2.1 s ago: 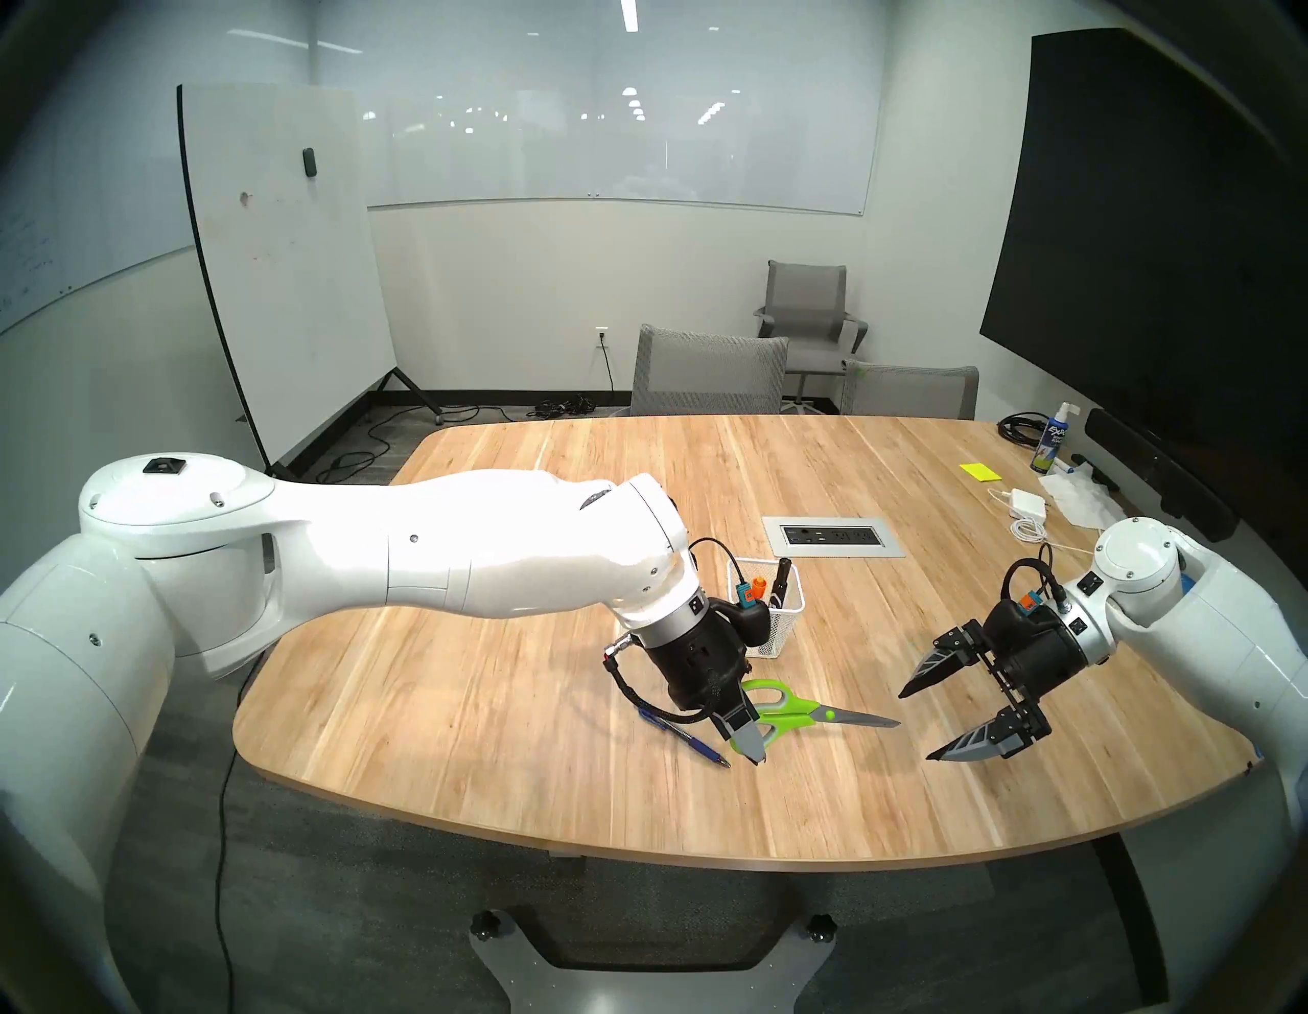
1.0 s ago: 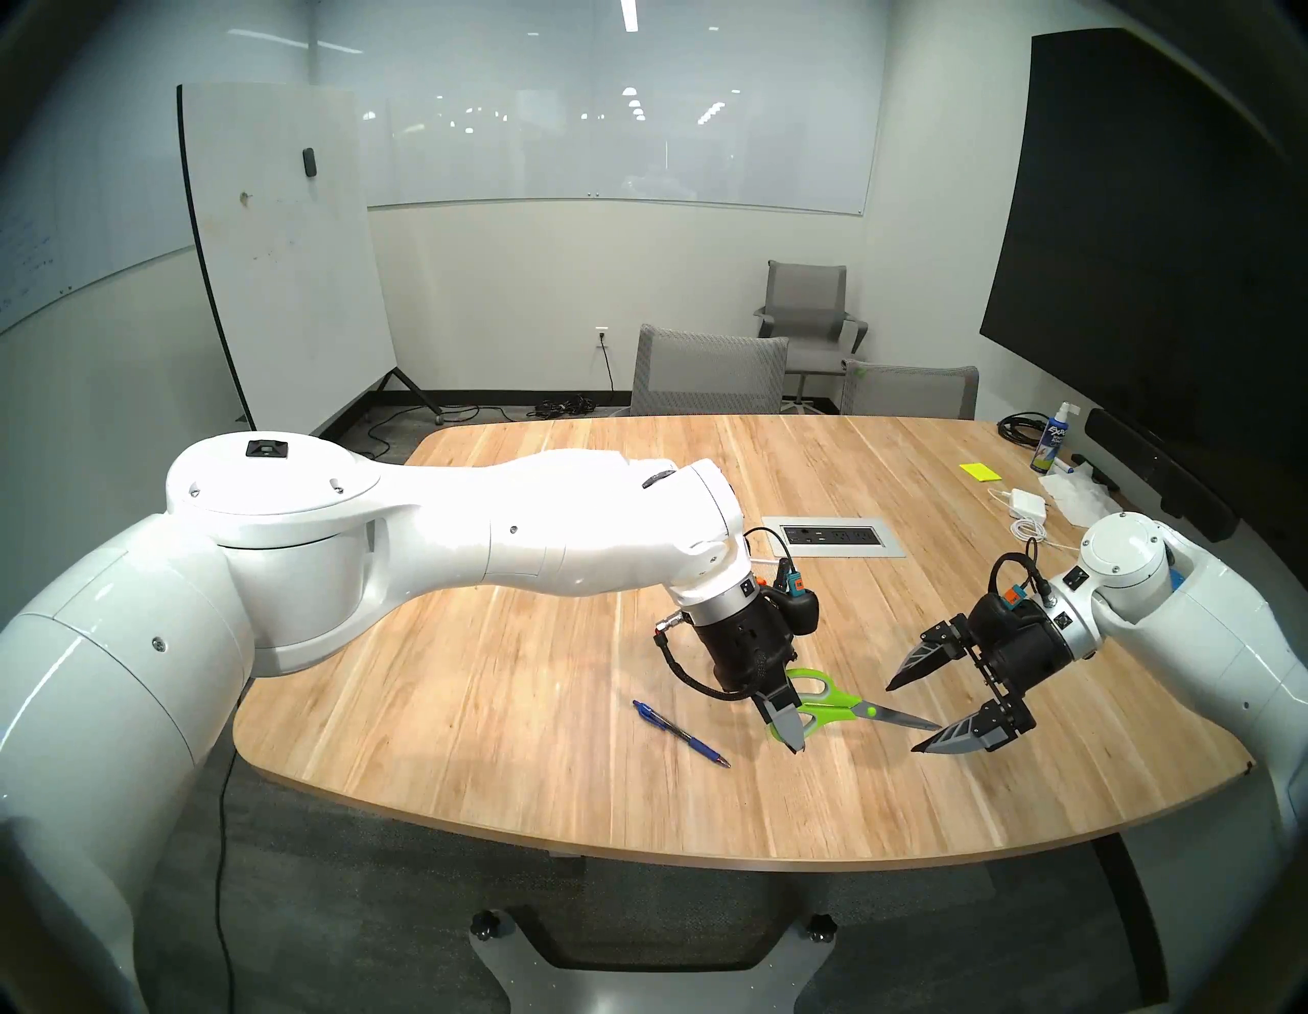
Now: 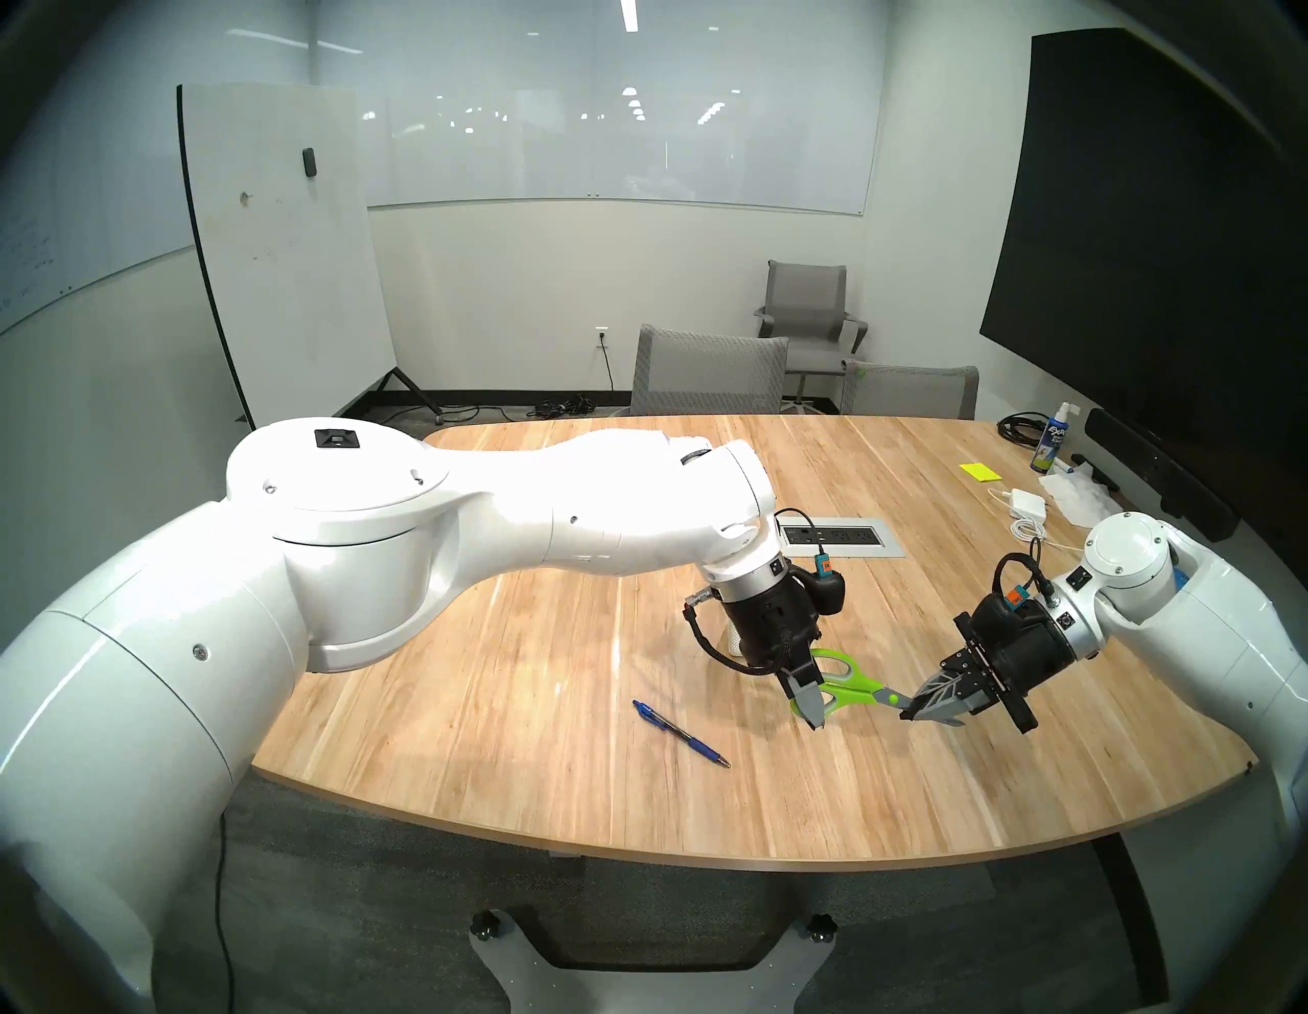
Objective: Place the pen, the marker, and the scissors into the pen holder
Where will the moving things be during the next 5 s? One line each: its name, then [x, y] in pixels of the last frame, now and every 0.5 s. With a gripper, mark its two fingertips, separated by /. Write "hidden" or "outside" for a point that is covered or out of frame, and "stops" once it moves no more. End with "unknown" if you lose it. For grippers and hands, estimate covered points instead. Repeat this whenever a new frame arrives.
green-handled scissors: [869, 691] [869, 701] [864, 691] [864, 672] [864, 651] [864, 631] [864, 613] [864, 595] [873, 559] [889, 535] [909, 521]
robot's left gripper: [817, 715]/[822, 723] [818, 694]/[845, 728] [819, 701]/[847, 740] [807, 678]/[836, 723] [809, 653]/[843, 701] [794, 643]/[836, 688] [776, 644]/[819, 688] [780, 636]/[825, 683] [774, 635]/[822, 683] [779, 624]/[828, 670] [806, 594]/[858, 643]
robot's right gripper: [907, 713]/[908, 715] [911, 712]/[912, 714] [907, 706]/[908, 708] [904, 694]/[904, 696] [910, 670]/[911, 672] [908, 655]/[909, 657] [904, 646]/[905, 647] [907, 627]/[908, 628] [914, 593]/[914, 594] [929, 565]/[930, 566] [951, 565]/[952, 566]

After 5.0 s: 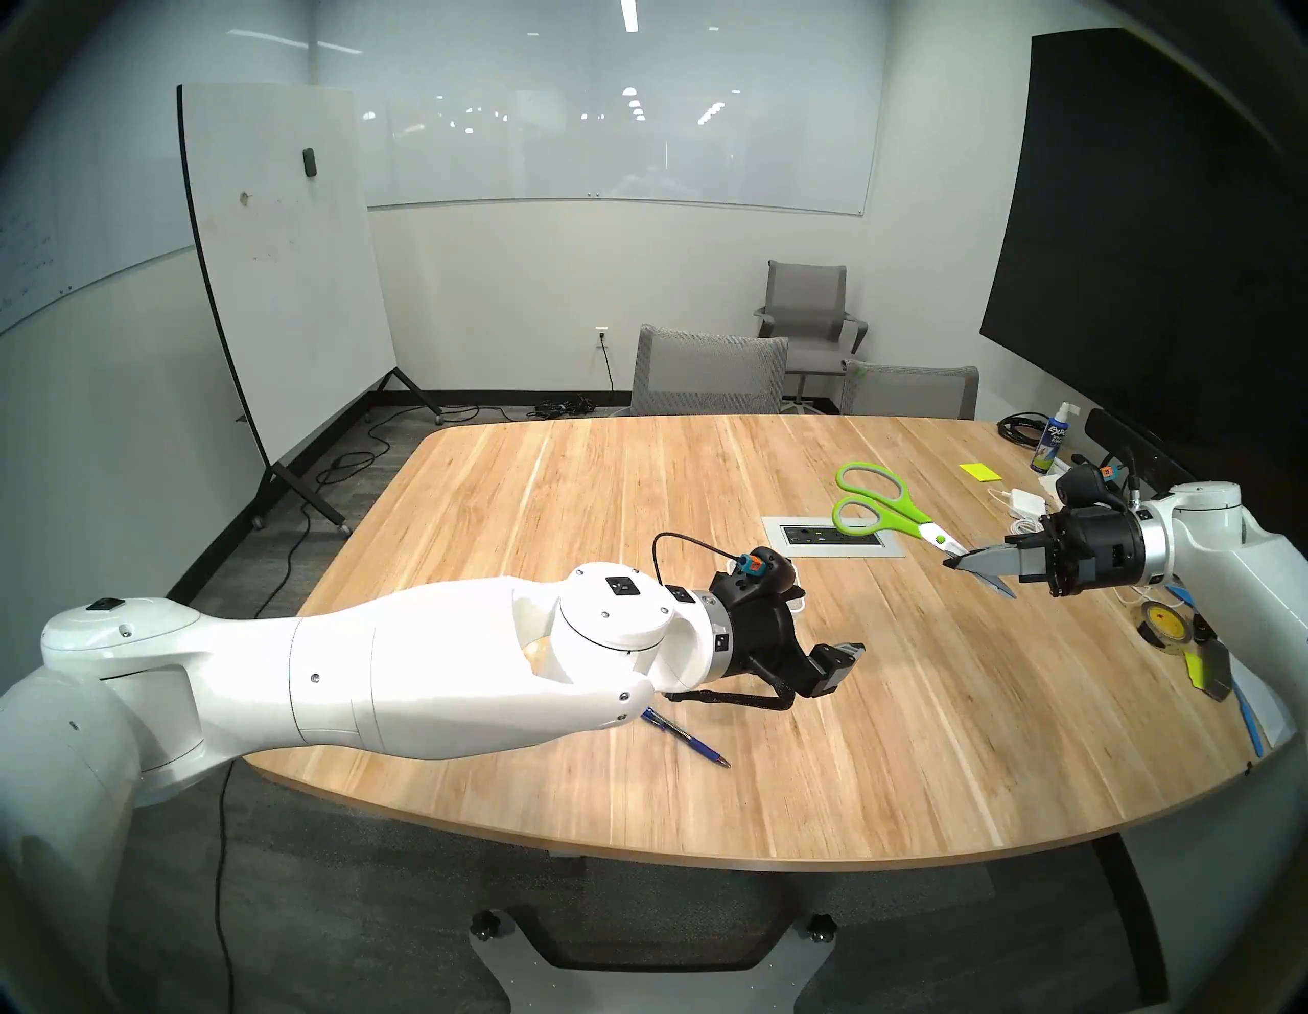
green-handled scissors: [909, 521] [903, 555] [890, 577] [884, 585] [886, 577] [892, 565] [888, 570] [891, 572] [900, 568] stops
robot's left gripper: [806, 594]/[858, 643] [822, 581]/[876, 631] [832, 574]/[889, 625] [844, 571]/[906, 624] [834, 577]/[900, 627] [814, 571]/[883, 615] [806, 552]/[880, 592] [784, 551]/[860, 583] [771, 553]/[846, 579] [774, 547]/[851, 573] [777, 543]/[853, 567]
robot's right gripper: [951, 565]/[952, 566] [950, 605]/[951, 606] [926, 637]/[927, 638] [920, 638]/[921, 639] [925, 628]/[926, 629] [933, 618]/[934, 620] [925, 625]/[926, 627] [930, 626]/[931, 627] stops

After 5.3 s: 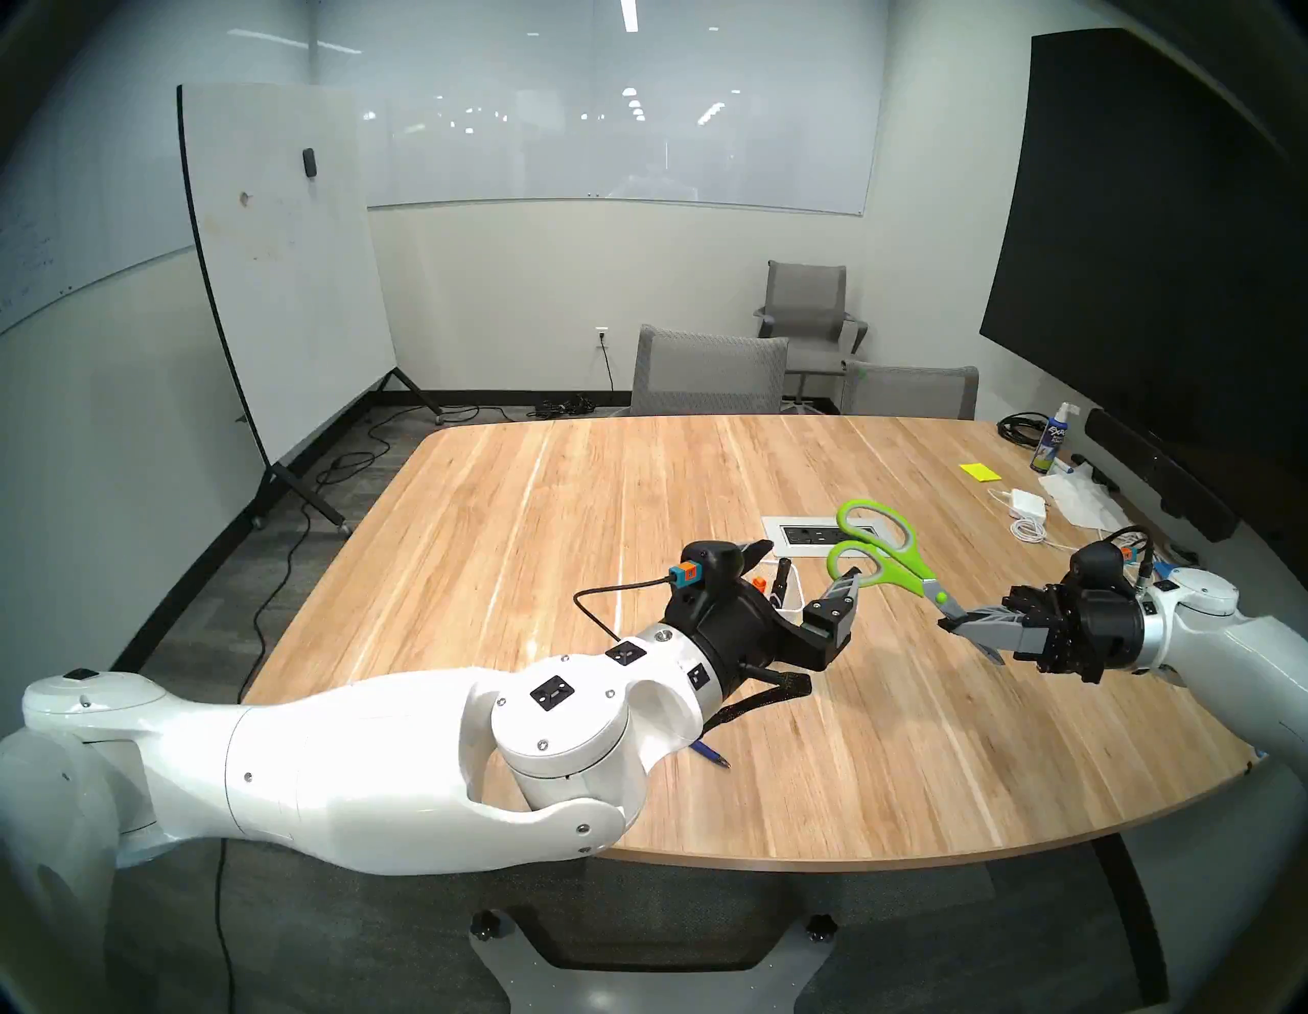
green-handled scissors: [905, 568] [905, 574] [903, 577] [901, 580] [901, 582] [900, 583] [901, 583] [903, 581] [903, 581] [889, 591] [875, 601]
robot's left gripper: [776, 543]/[852, 567] [773, 541]/[850, 565] [770, 540]/[846, 564] [770, 547]/[843, 569] [774, 547]/[847, 569] [793, 549]/[850, 566] [812, 550]/[846, 559] [827, 550]/[853, 557] [840, 547]/[847, 549] [834, 544]/[841, 546] [817, 563]/[824, 566]
robot's right gripper: [946, 626]/[947, 627] [947, 632]/[948, 633] [944, 634]/[945, 635] [945, 635]/[946, 636] [947, 637]/[948, 639] [945, 638]/[946, 640] [946, 637]/[947, 639] [946, 637]/[947, 639] [946, 637]/[947, 639] [928, 634]/[957, 675] [924, 636]/[953, 676]

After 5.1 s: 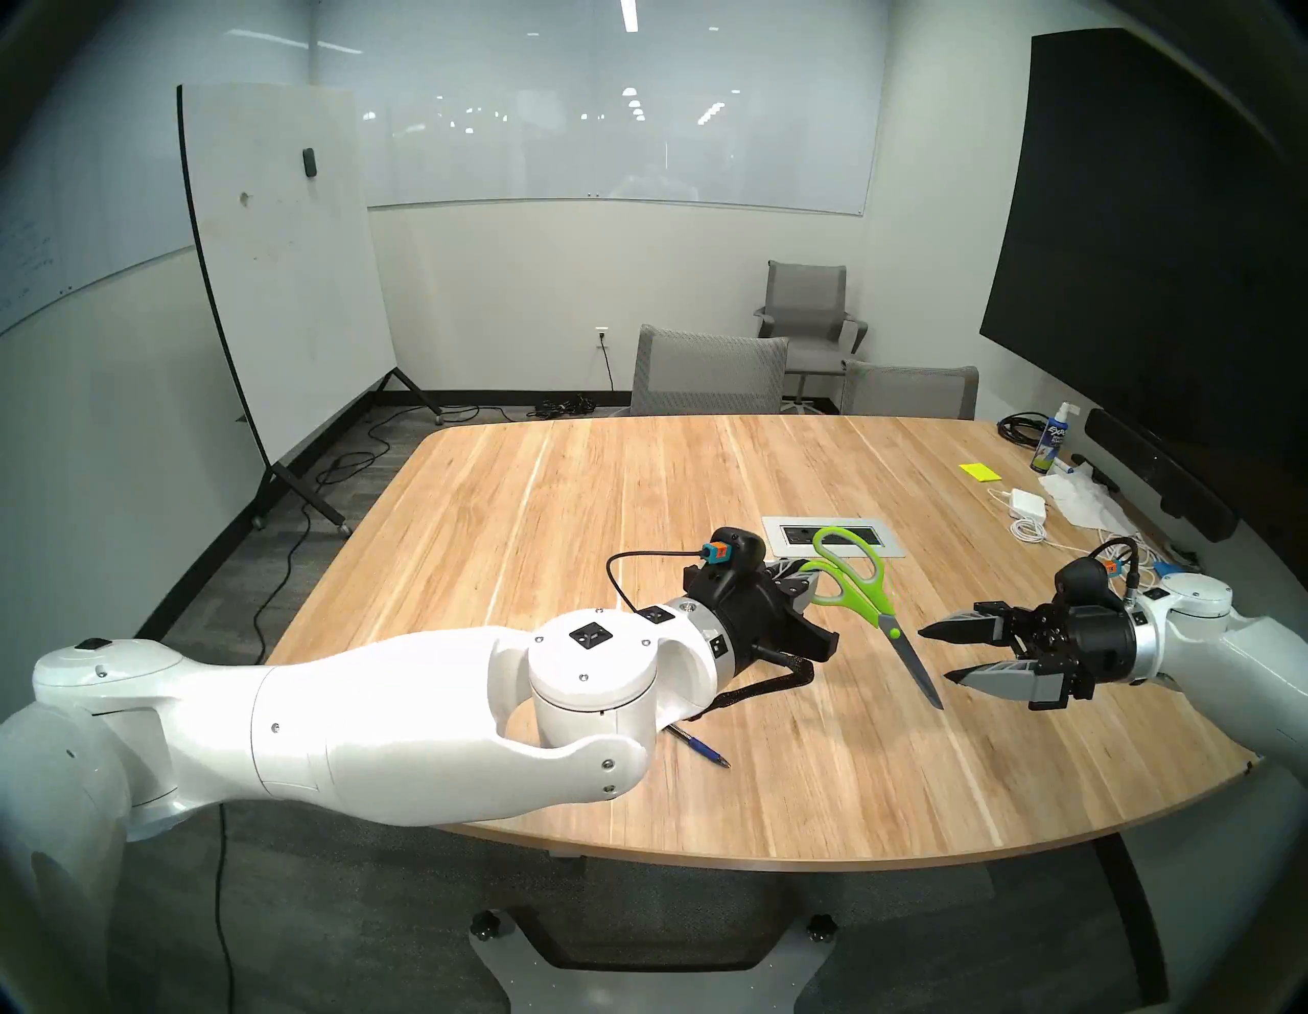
green-handled scissors: [873, 603] [837, 598] [810, 581] [789, 570] [777, 565] [763, 556] [754, 550] [738, 538] [728, 523] [720, 507] [719, 495]
robot's left gripper: [812, 565]/[819, 567] [778, 558]/[785, 561] [753, 536]/[760, 539] [739, 521]/[745, 524] [729, 513]/[735, 517] [714, 502]/[720, 505] [712, 498]/[717, 501] [694, 487]/[700, 490] [686, 473]/[691, 476] [683, 458]/[688, 461] [670, 442]/[674, 445]
robot's right gripper: [924, 636]/[952, 676] [923, 639]/[936, 676] [909, 635]/[905, 672] [903, 642]/[892, 683] [903, 635]/[889, 676] [896, 635]/[876, 678] [888, 629]/[864, 670] stops

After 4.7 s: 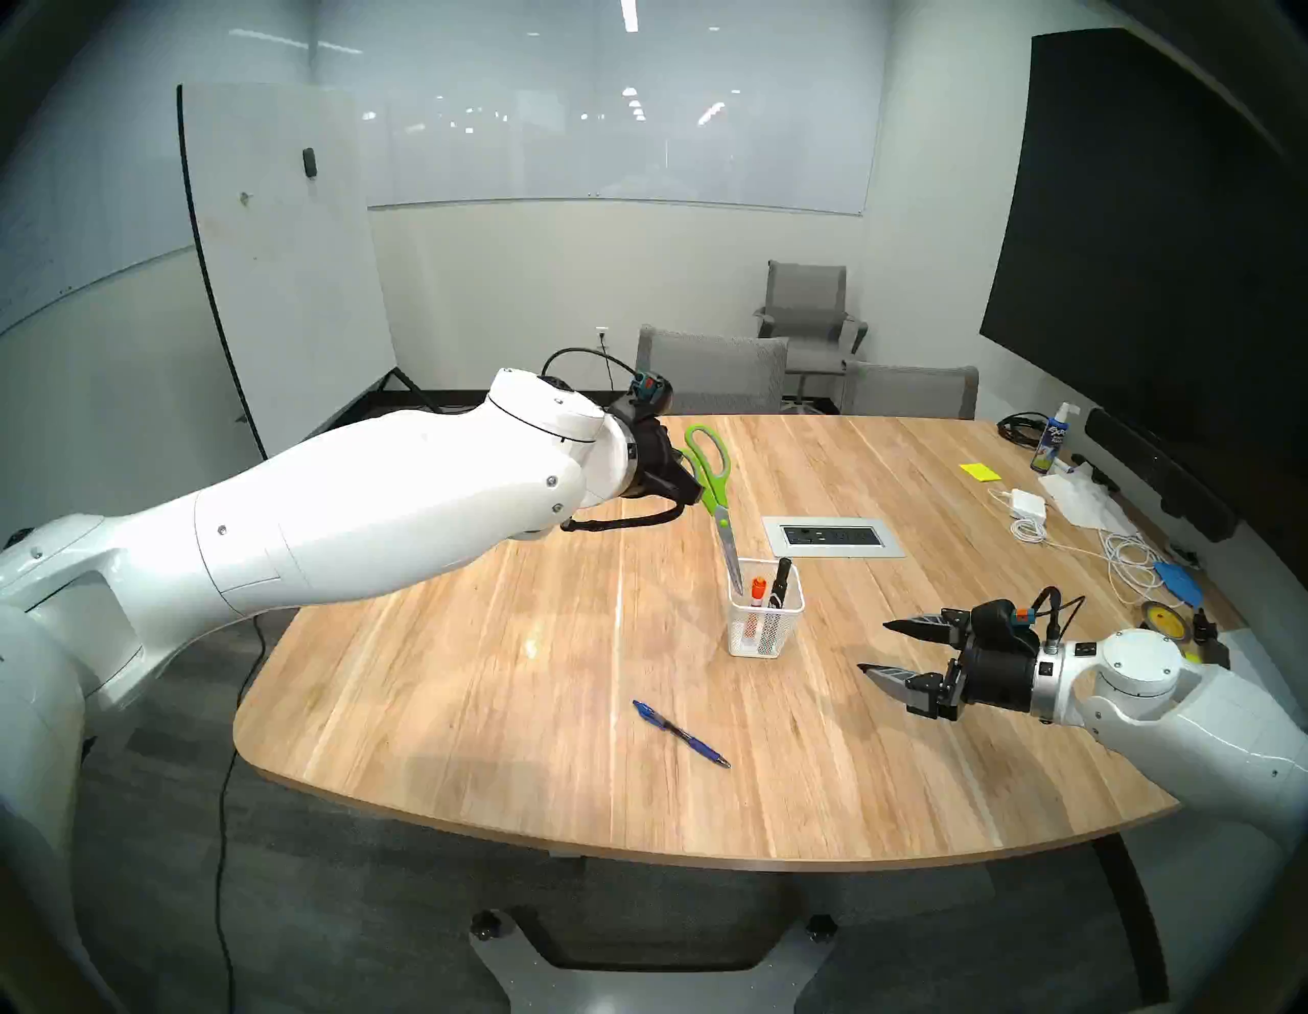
green-handled scissors: [717, 501] [720, 491] [721, 486] [723, 501] [729, 504] [738, 512] [745, 515] [749, 520] [749, 532] [747, 546] [744, 558]
robot's left gripper: [676, 451]/[681, 454] [671, 435]/[676, 438] [686, 441]/[691, 443] [685, 456]/[690, 459] [698, 454]/[702, 457] [710, 462]/[714, 465] [719, 462]/[722, 465] [725, 468]/[729, 471] [726, 477]/[730, 480] [723, 490]/[726, 494] [719, 502]/[722, 506]

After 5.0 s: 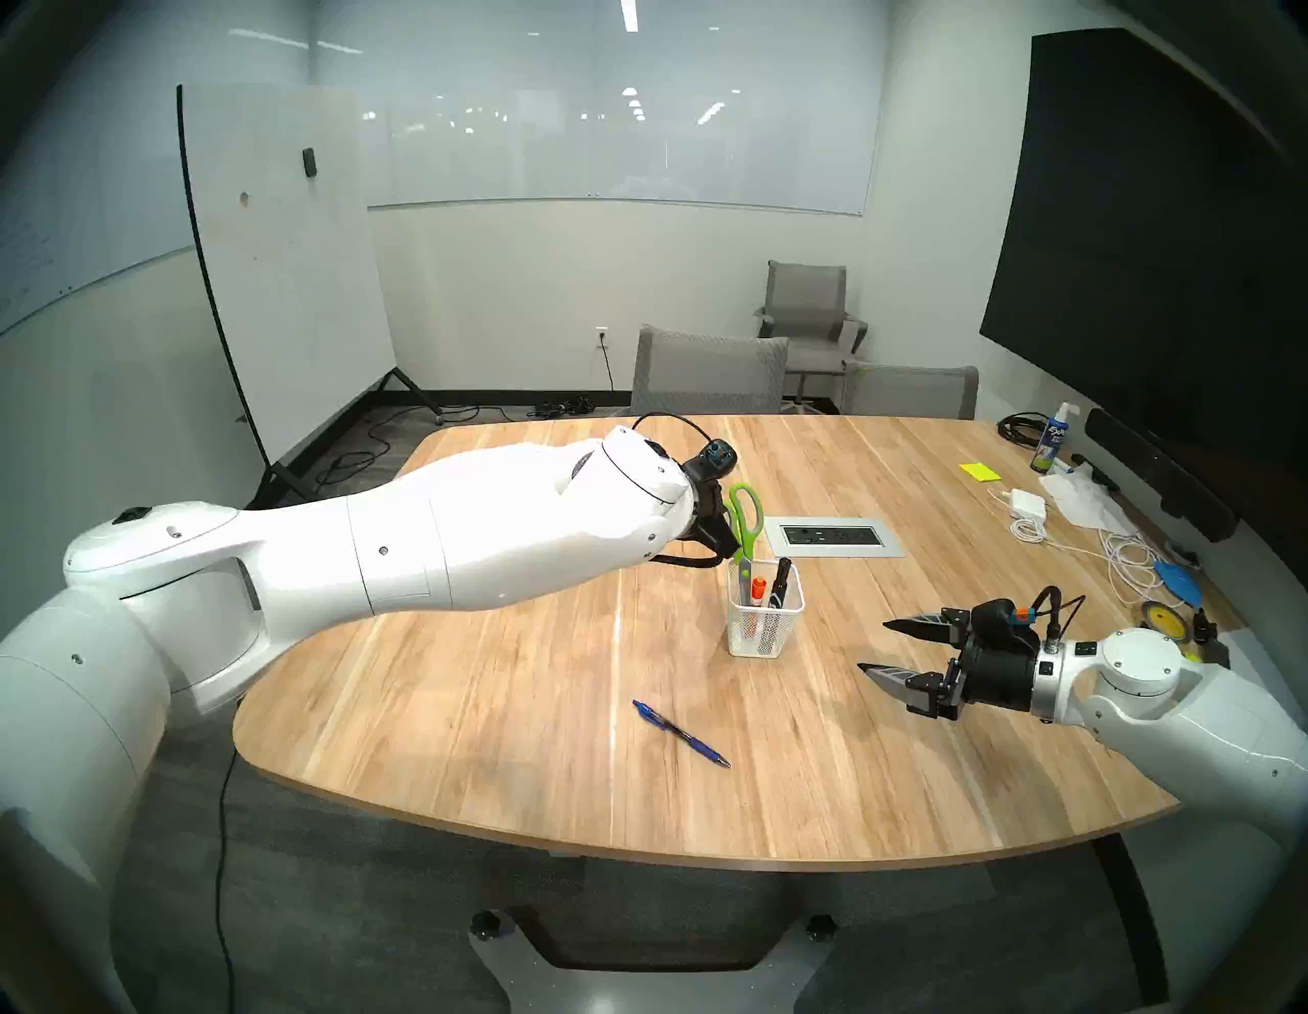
green-handled scissors: [744, 558] [746, 564] [752, 570] [752, 574] [750, 581] [755, 588] stops
robot's left gripper: [719, 502]/[722, 506] [721, 510]/[724, 513] [725, 516]/[729, 520] [727, 521]/[731, 525] [725, 528]/[728, 532] [728, 537]/[732, 541] [722, 534]/[735, 546] [718, 532]/[737, 550] [721, 528]/[752, 555] [740, 529]/[773, 559] [741, 558]/[775, 592]

